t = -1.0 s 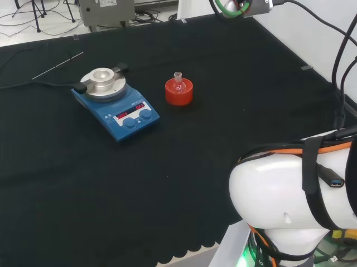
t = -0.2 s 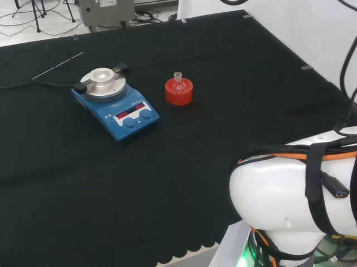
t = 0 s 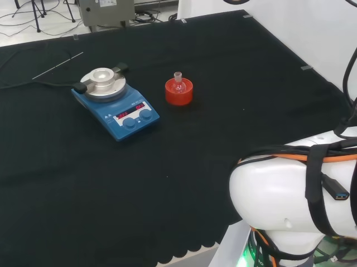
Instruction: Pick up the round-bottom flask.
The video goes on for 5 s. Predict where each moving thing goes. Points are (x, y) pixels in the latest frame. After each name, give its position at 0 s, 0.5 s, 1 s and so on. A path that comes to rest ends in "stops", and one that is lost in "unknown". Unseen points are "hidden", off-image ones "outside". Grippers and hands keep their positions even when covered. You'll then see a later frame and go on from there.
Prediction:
robot's hand: outside outside outside (179, 8) (183, 24) (184, 25) (178, 50) (176, 58) (175, 64) (175, 69) (177, 70)

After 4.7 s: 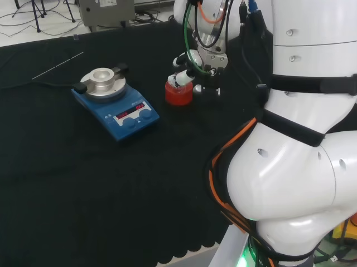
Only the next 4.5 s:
round-bottom glass flask: (178, 85) (178, 85) (178, 85) (178, 85) (179, 85) (179, 85) (179, 84) (180, 84) (180, 81) (178, 72)
robot's hand: (176, 70) (178, 70) (179, 71) (179, 72) (181, 73) (181, 73) (181, 72) (183, 73) (184, 74) (181, 62)

